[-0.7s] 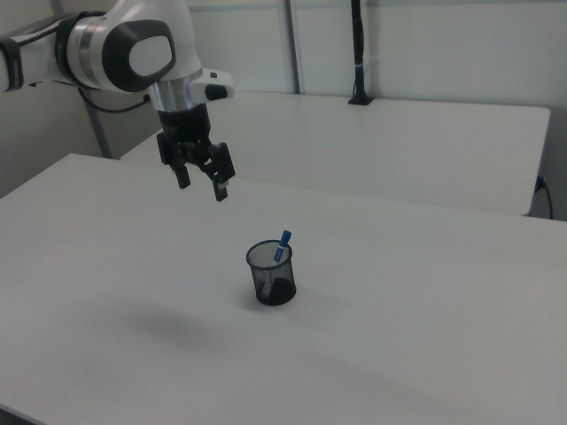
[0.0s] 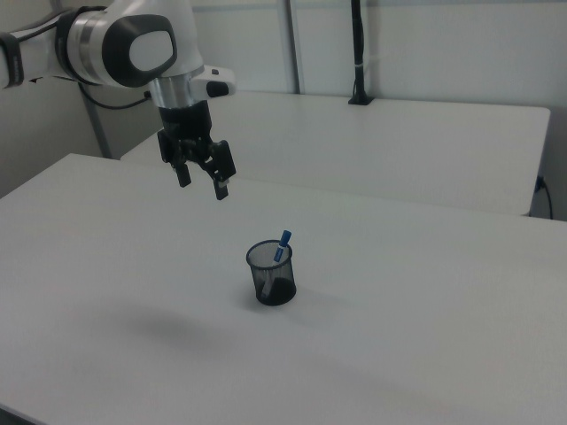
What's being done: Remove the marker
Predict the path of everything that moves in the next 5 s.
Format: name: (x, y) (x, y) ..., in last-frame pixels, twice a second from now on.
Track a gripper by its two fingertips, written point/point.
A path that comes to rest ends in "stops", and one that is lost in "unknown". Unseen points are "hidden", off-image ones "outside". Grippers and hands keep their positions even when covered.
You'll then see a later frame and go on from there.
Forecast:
blue marker: (276, 264) (276, 264) (276, 264) (276, 264) (276, 264) (276, 264) (276, 264) (278, 260) (280, 256) (248, 227) (210, 199)
gripper: (223, 197)/(189, 185) (234, 194)/(198, 183) (291, 220)/(254, 210) (304, 238)/(272, 228) (309, 244)/(281, 234) (309, 245)/(284, 234) (305, 244)/(283, 235) (298, 243)/(280, 235) (292, 241)/(285, 238) (289, 187)/(281, 184) (222, 175)/(215, 171)

